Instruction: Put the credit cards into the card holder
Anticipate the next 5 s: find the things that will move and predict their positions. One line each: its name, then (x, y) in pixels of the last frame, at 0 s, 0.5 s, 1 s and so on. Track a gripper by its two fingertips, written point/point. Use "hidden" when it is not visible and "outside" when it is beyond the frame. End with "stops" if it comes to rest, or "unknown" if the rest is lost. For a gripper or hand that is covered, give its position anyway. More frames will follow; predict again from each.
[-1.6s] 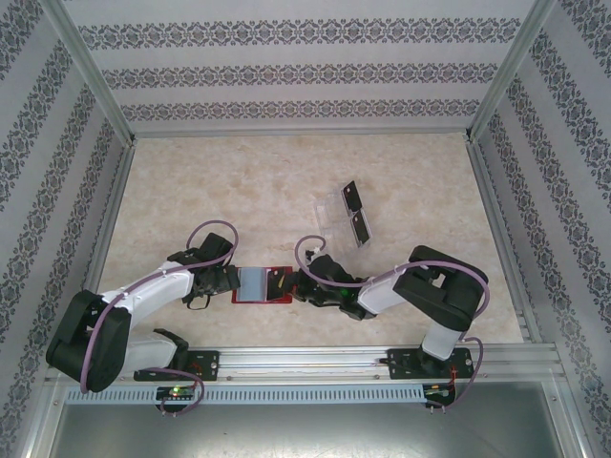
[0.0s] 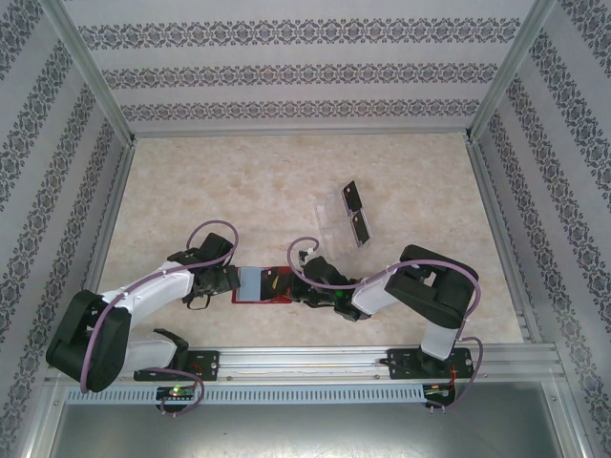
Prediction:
robot's right gripper: (275, 284)/(275, 285) (273, 284)/(274, 285) (270, 283)/(271, 284) (265, 282)/(272, 286) (266, 285)/(279, 289) (267, 288)/(282, 289) (266, 293)/(283, 291) (265, 293)/(282, 291) (256, 294)/(272, 292) (260, 292)/(276, 291) (262, 290)/(278, 289)

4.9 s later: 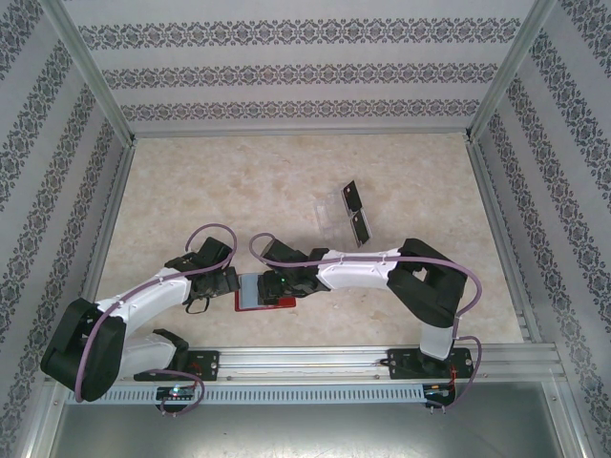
black credit card: (268, 289) (259, 290) (257, 290) (255, 290) (251, 291) (249, 292) (250, 292) (250, 293) (249, 293) (249, 293) (253, 288)
robot's left gripper: (197, 293)/(230, 284) (197, 293)/(230, 284) (197, 293)/(230, 284) (197, 293)/(230, 284) (197, 293)/(230, 284) (197, 293)/(230, 284) (199, 291)/(231, 279) (228, 286)/(253, 269) (229, 286)/(253, 270) (230, 286)/(254, 268) (253, 262)/(273, 246)
robot's right gripper: (264, 291)/(280, 289) (253, 290)/(269, 288) (252, 290)/(267, 289) (253, 295)/(268, 293) (245, 299)/(261, 297) (263, 290)/(279, 288) (295, 290)/(312, 289) (299, 287)/(300, 287) (299, 283)/(300, 283) stops

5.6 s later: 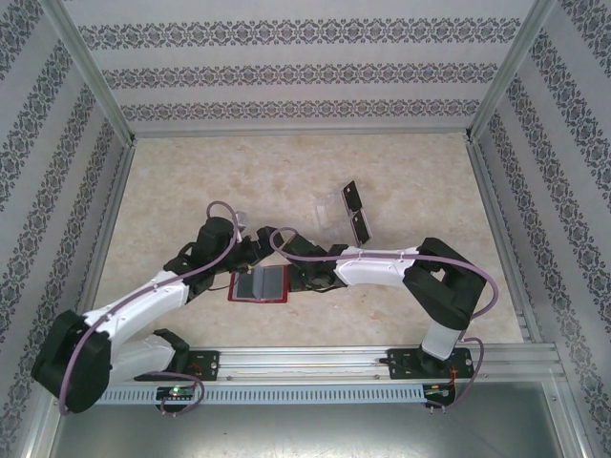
red card holder: (259, 283) (259, 283) (259, 283) (264, 281) (270, 281) (275, 282) (277, 284) (277, 285) (272, 286) stops
black credit card: (258, 282) (265, 282) (271, 282) (277, 281) (278, 281) (280, 282) hidden hidden hidden hidden hidden
robot's left gripper: (262, 253)/(283, 239) (226, 274)/(253, 260) (228, 280)/(255, 267) (239, 272)/(263, 259) (256, 268)/(278, 256) (270, 263)/(291, 252) (280, 265)/(301, 255) (278, 268)/(299, 257) (270, 270)/(294, 258) (268, 271)/(292, 256) (270, 264)/(294, 248)
robot's right gripper: (296, 281)/(297, 281) (297, 280)/(298, 280) (297, 280)/(298, 280) (298, 279)/(299, 279) (298, 279)/(299, 279) (298, 279)/(299, 279) (302, 277)/(306, 277) (310, 275)/(319, 275) (306, 271)/(315, 271) (291, 271)/(298, 271) (291, 272)/(298, 272)

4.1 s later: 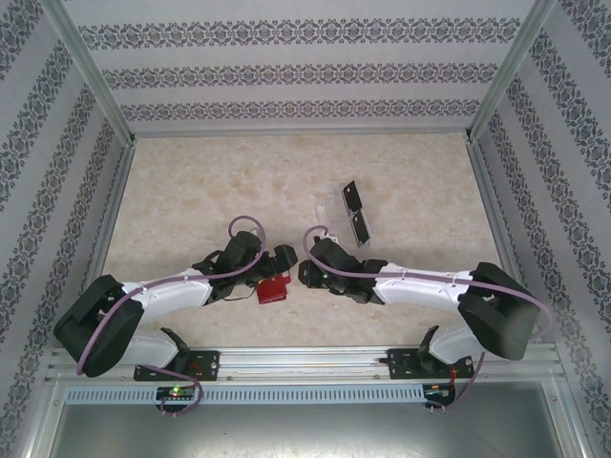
robot's left gripper: (270, 270)/(294, 258) (268, 270)/(292, 255) (269, 264)/(293, 248) (260, 263)/(284, 245) stops
robot's right gripper: (302, 271)/(310, 271) (290, 271)/(298, 271) (290, 272)/(297, 272) (285, 270)/(294, 269) (282, 269)/(292, 269) (279, 269)/(289, 268) (280, 272)/(289, 271) (285, 271)/(285, 271) (282, 273)/(282, 273) (275, 276)/(276, 276) (273, 273)/(274, 272)

